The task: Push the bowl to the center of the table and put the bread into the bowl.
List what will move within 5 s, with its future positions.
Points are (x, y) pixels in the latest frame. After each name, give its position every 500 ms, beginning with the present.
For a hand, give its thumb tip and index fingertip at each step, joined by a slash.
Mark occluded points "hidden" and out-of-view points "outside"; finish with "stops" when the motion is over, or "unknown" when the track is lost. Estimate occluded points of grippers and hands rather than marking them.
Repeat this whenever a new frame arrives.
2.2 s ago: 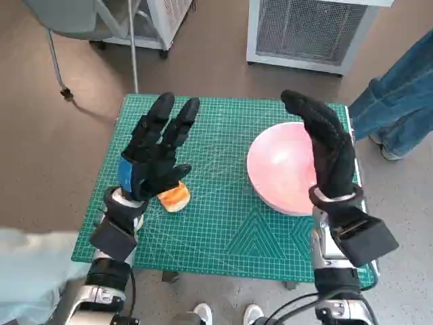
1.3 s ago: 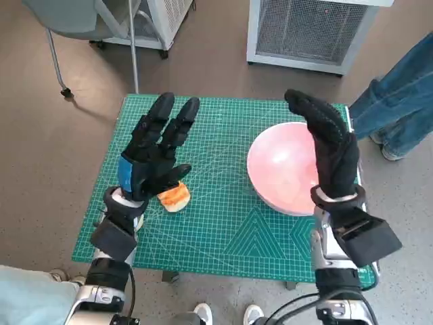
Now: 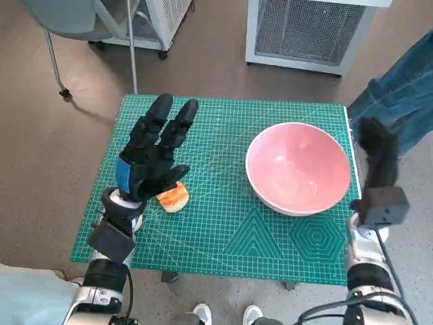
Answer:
pink bowl: (298, 169) (291, 166) (278, 165) (257, 166) (246, 165) stops
left robot hand: (187, 168)/(194, 102) (186, 169)/(192, 102) (184, 169)/(191, 103) (185, 168)/(191, 102) (182, 168)/(188, 102) (170, 170)/(175, 104) (145, 177)/(155, 113) (126, 184)/(149, 131) (136, 195)/(168, 152) (149, 191)/(185, 152) (156, 190)/(192, 153)
right robot hand: (393, 135)/(364, 121) (363, 135)/(338, 125) (345, 129)/(322, 123) (322, 117)/(299, 113) (311, 111)/(288, 108) (318, 105)/(290, 95) (338, 113)/(293, 80) (348, 138)/(292, 93) (342, 149)/(281, 101) (345, 156)/(280, 106) (352, 155)/(285, 107)

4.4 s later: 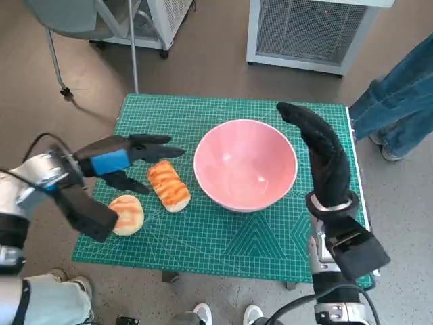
left robot hand: (147, 191)/(183, 152) (155, 190)/(190, 152) (160, 190)/(196, 153) (159, 194)/(195, 155) (156, 190)/(191, 150) (156, 188)/(191, 148) (152, 194)/(188, 159) (148, 204)/(184, 172) (148, 201)/(182, 169) (156, 202)/(187, 172) (164, 201)/(186, 181)
right robot hand: (344, 156)/(279, 106) (350, 155)/(284, 106) (356, 155)/(287, 107) stops

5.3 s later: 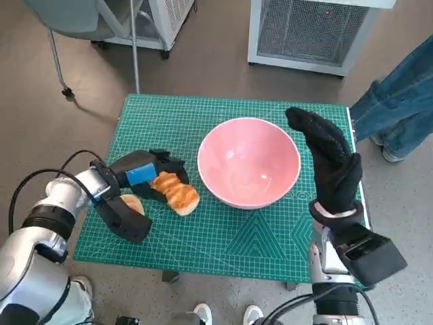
long striped bread: (175, 193) (171, 192) (168, 157) (190, 119) (224, 131) (239, 154) (235, 168) (242, 169) (237, 180) stops
left robot hand: (166, 200)/(187, 183) (163, 201)/(182, 182) (157, 166)/(173, 143) (177, 132)/(193, 106) (211, 142)/(229, 119) (229, 156)/(255, 128) (210, 160)/(248, 112) (177, 161)/(219, 95) (116, 178)/(153, 114) (96, 204)/(133, 148) (102, 213)/(137, 160)
right robot hand: (357, 155)/(288, 110) (357, 156)/(288, 112) (357, 155)/(287, 112) (356, 155)/(286, 112) (359, 158)/(289, 114) (364, 161)/(293, 115) (366, 163)/(295, 115) (362, 163)/(292, 115) (359, 161)/(289, 115) (353, 158)/(282, 116) (357, 157)/(283, 114)

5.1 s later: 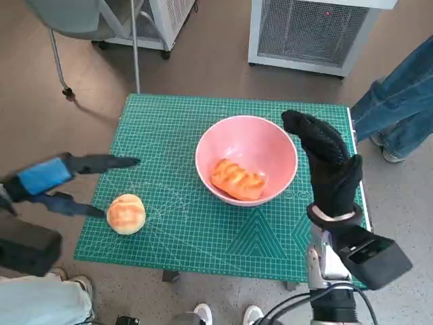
round bread bun: (124, 215) (124, 215) (125, 216) (125, 216) (127, 213) (128, 223) (135, 188) (164, 167) (194, 146) (223, 125) (235, 137)
left robot hand: (105, 215)/(139, 161) (117, 227)/(149, 179) (117, 232)/(148, 187) (119, 236)/(145, 193) (121, 226)/(145, 200) (122, 234)/(146, 213) (127, 200)/(150, 177) (156, 180)/(181, 158) (185, 160)/(212, 140) (214, 140)/(242, 122) (220, 146)/(254, 114)
right robot hand: (358, 156)/(284, 114) (363, 157)/(287, 113) (365, 157)/(289, 113) (367, 156)/(291, 112) (366, 157)/(290, 113) (366, 156)/(290, 112) (364, 158)/(289, 114) (367, 159)/(292, 114) (369, 160)/(294, 115) (372, 162)/(297, 116) (373, 162)/(298, 115)

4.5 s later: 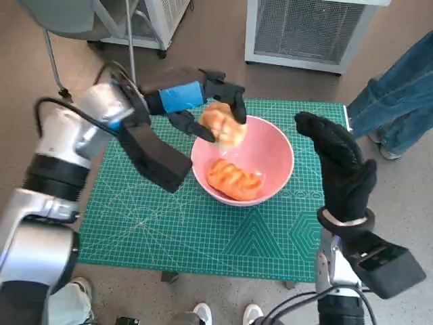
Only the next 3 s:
round bread bun: (223, 125) (235, 137) (246, 150) (247, 154) (244, 154) stops
left robot hand: (214, 140)/(242, 122) (220, 146)/(254, 114) (226, 151)/(265, 106) (197, 135)/(236, 75) (152, 116)/(185, 40) (140, 132)/(166, 50) (139, 133)/(176, 61)
right robot hand: (372, 162)/(297, 116) (373, 162)/(298, 115) (373, 161)/(299, 114) (383, 148)/(306, 99) (394, 124)/(312, 74) (388, 102)/(307, 50) (388, 100)/(309, 47)

